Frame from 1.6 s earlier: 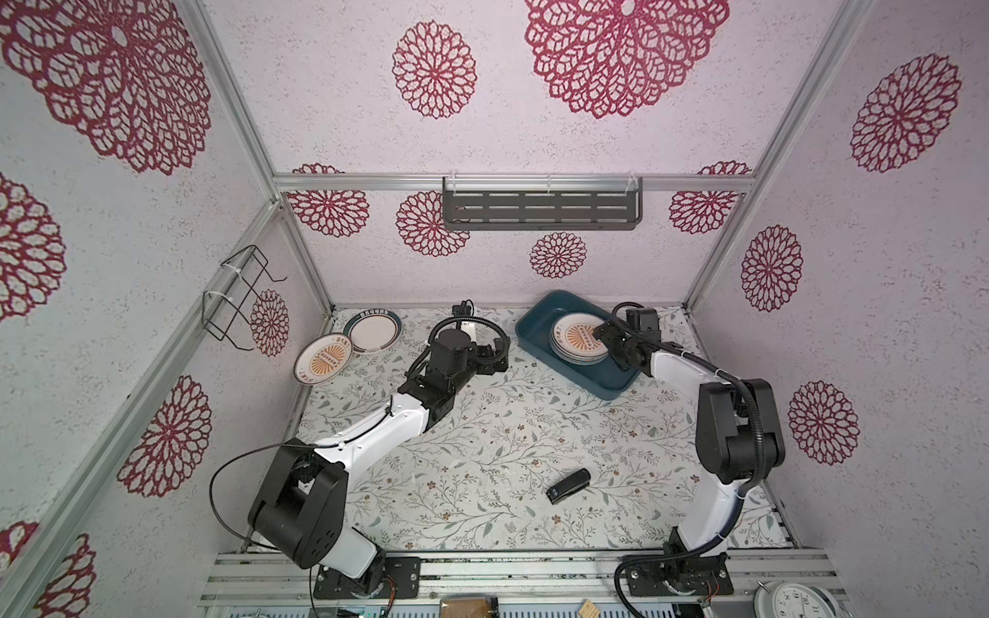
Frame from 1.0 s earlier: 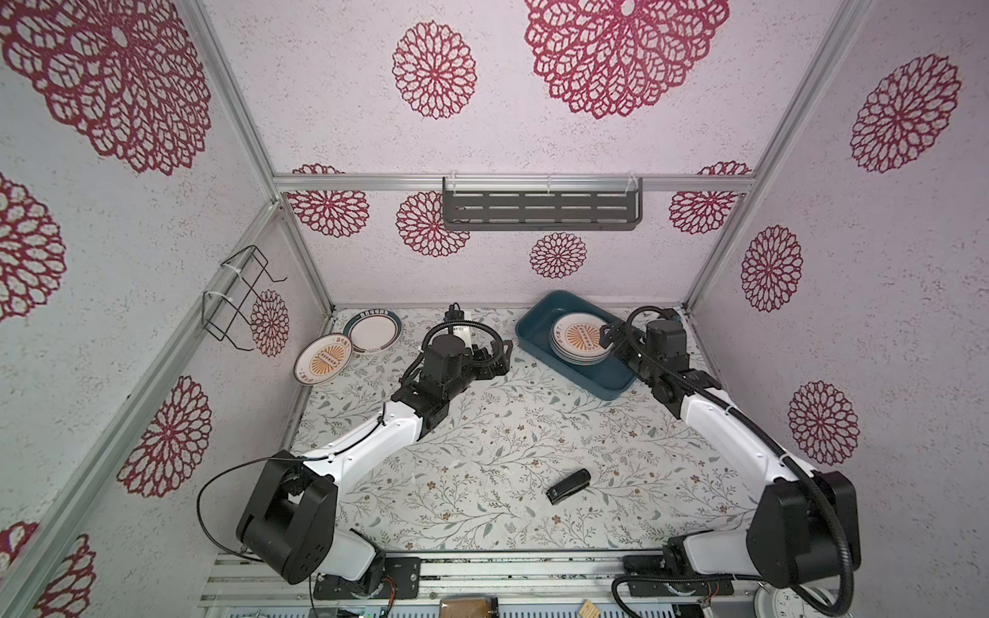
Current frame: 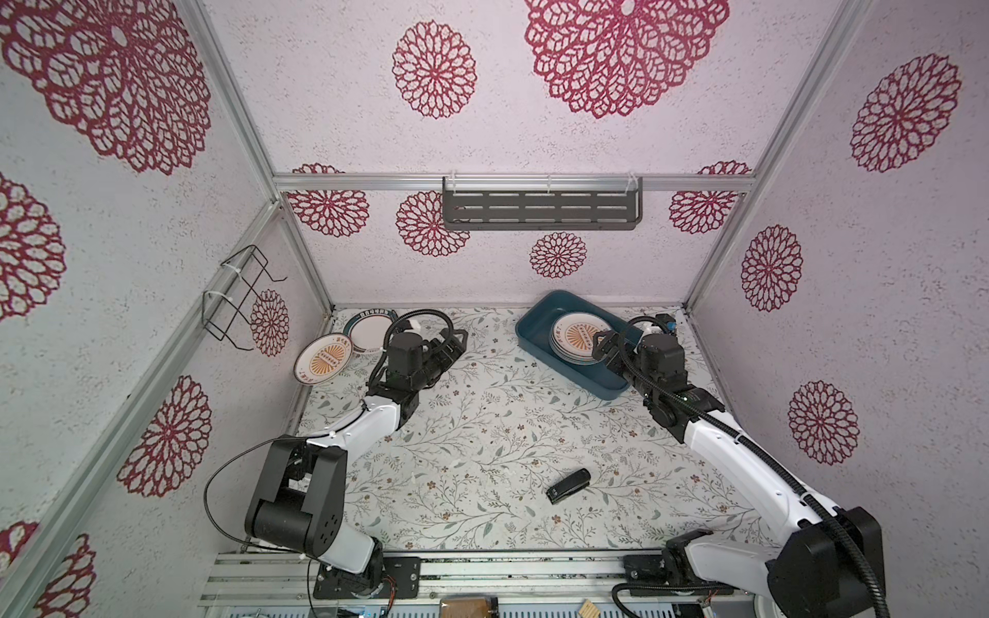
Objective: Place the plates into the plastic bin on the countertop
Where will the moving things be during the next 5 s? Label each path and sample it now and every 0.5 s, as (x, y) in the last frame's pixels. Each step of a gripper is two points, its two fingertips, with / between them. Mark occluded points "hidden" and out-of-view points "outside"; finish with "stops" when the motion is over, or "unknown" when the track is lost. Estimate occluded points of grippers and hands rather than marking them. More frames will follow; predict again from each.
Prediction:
white plate with orange sunburst: (323, 358) (323, 358) (323, 358) (323, 358) (323, 358) (323, 358) (326, 357) (324, 360) (325, 359) (338, 350) (366, 342)
robot's left gripper: (447, 355)/(466, 332) (398, 378)/(411, 348) (378, 382)/(384, 350) (348, 393)/(345, 361) (331, 387)/(323, 359) (330, 378)/(323, 362) (328, 373)/(327, 370) (327, 375)/(326, 373) (323, 374)/(322, 371) (335, 369)/(334, 366) (363, 361)/(362, 358)
robot's right gripper: (594, 336)/(625, 356) (558, 337)/(586, 348) (519, 331)/(545, 334) (514, 333)/(539, 336) (509, 330)/(533, 333) (506, 327)/(530, 330) (506, 324)/(530, 327) (507, 326)/(532, 330) (516, 332)/(541, 335) (523, 335)/(549, 339) (527, 338)/(553, 343)

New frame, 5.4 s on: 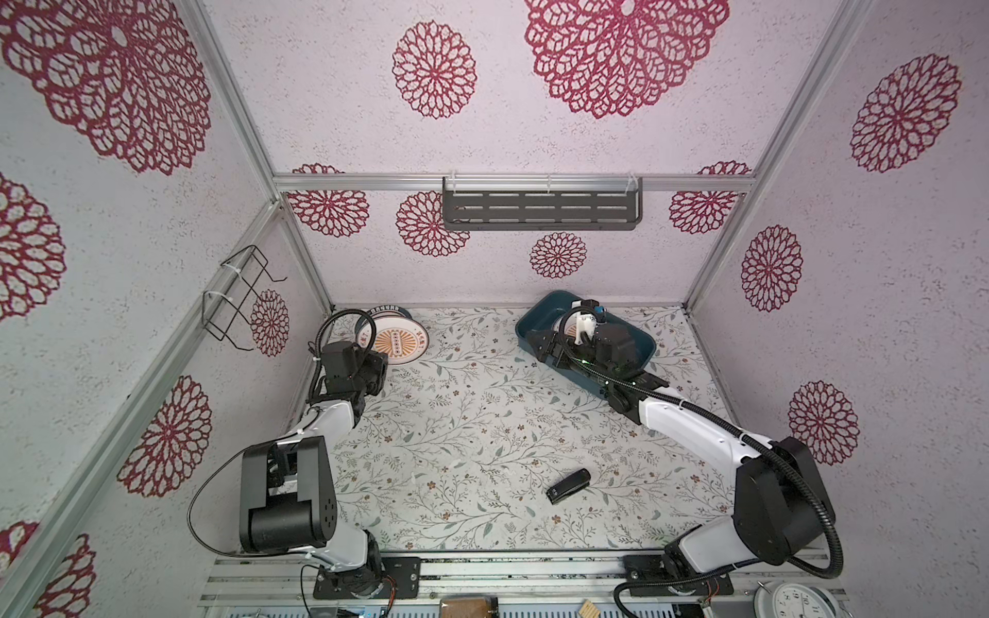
white plate with orange sunburst: (394, 340) (451, 317) (474, 320) (498, 323) (518, 327) (529, 332) (555, 330) (571, 323) (581, 321) stops
robot's left gripper: (386, 358)/(386, 355) (442, 331)/(443, 328) (489, 333)/(490, 331) (495, 334)/(495, 332) (491, 341)/(499, 326) (466, 337)/(488, 321) (448, 337)/(477, 326) stops
robot's right gripper: (528, 336)/(554, 342) (527, 337)/(551, 347) (526, 329)/(546, 340) (538, 327)/(543, 331) (545, 335)/(546, 337) (560, 342)/(562, 344) (584, 340)/(585, 341) (597, 329)/(599, 330) stops

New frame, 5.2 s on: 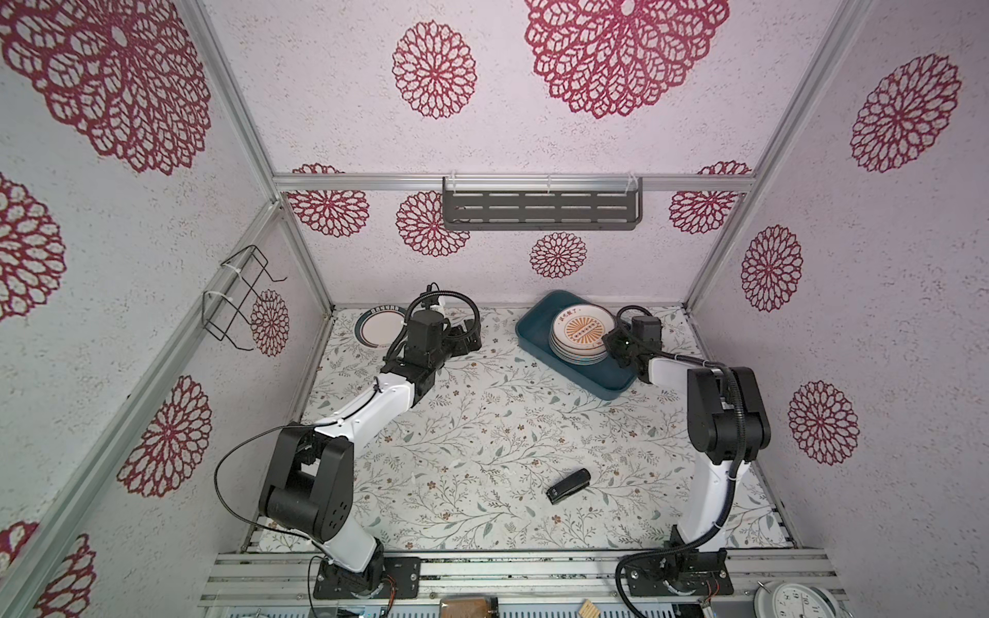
white plate with dark green rim: (383, 326) (383, 326) (383, 326) (383, 326) (383, 326) (383, 326) (384, 326) (387, 327) (403, 322) (427, 316) (476, 321)
robot's left gripper: (446, 331)/(479, 323) (435, 336)/(467, 325) (386, 353)/(415, 332) (370, 375)/(391, 348) (365, 379)/(376, 349) (364, 360)/(370, 334) (367, 349)/(371, 333) (371, 346)/(372, 344) (375, 351)/(376, 349) (402, 334)/(403, 332) (462, 333)/(464, 332)
robot's right gripper: (606, 336)/(607, 338) (603, 332)/(612, 345) (602, 325)/(620, 347) (570, 321)/(598, 338) (513, 338)/(541, 343) (510, 337)/(538, 341) (518, 336)/(549, 342) (522, 331)/(554, 337) (535, 339)/(567, 345) (562, 349)/(594, 357) (594, 358)/(622, 370)

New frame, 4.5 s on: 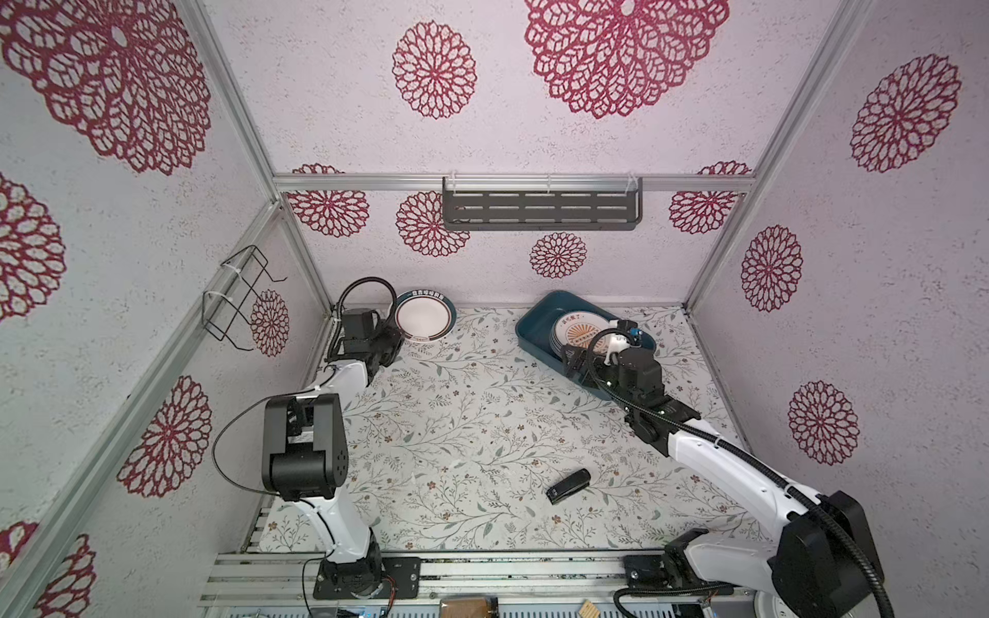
white plate with dark green rim: (423, 315) (473, 321) (522, 326) (539, 330) (542, 333) (554, 332) (569, 330) (579, 329) stops
robot's left gripper: (402, 334)/(403, 332) (462, 333)/(464, 332) (496, 337)/(498, 335) (508, 338)/(510, 336) (510, 339)/(513, 336) (493, 342)/(517, 330) (453, 338)/(486, 330) stops
robot's right gripper: (562, 349)/(594, 357) (594, 358)/(622, 370) (582, 351)/(601, 363) (570, 341)/(579, 351) (568, 343)/(569, 344) (571, 354)/(572, 355) (588, 354)/(589, 356) (602, 339)/(603, 340) (606, 338)/(607, 339) (604, 336)/(612, 348) (605, 327)/(628, 349)

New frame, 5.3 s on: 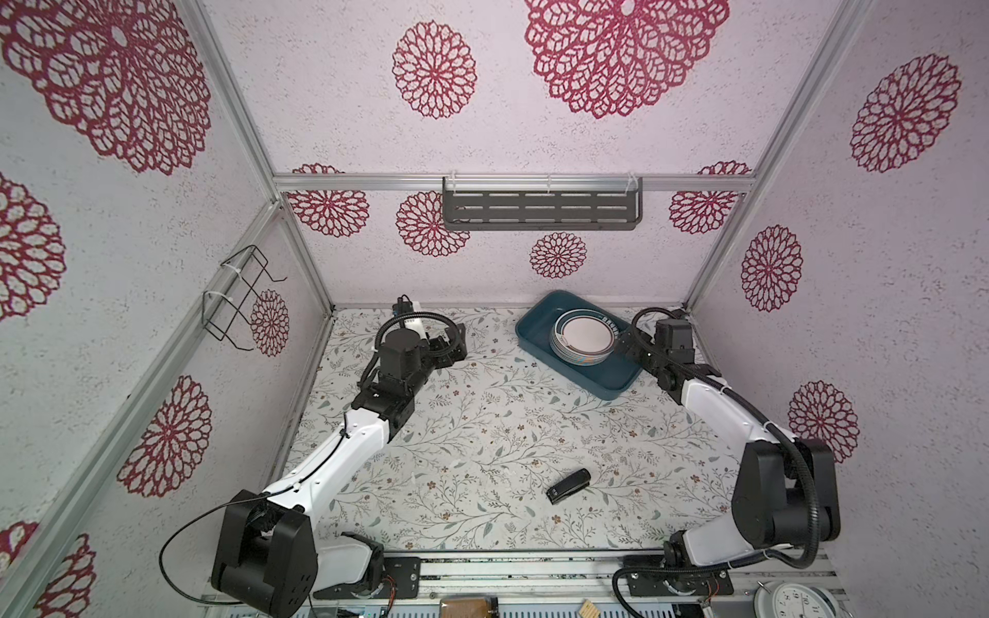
robot's left gripper: (429, 335)/(464, 326) (354, 368)/(392, 354) (331, 399)/(370, 384) (334, 386)/(372, 374) stops
robot's right gripper: (620, 335)/(650, 356) (670, 383)/(711, 405) (667, 394)/(708, 412) (646, 388)/(688, 398) stops

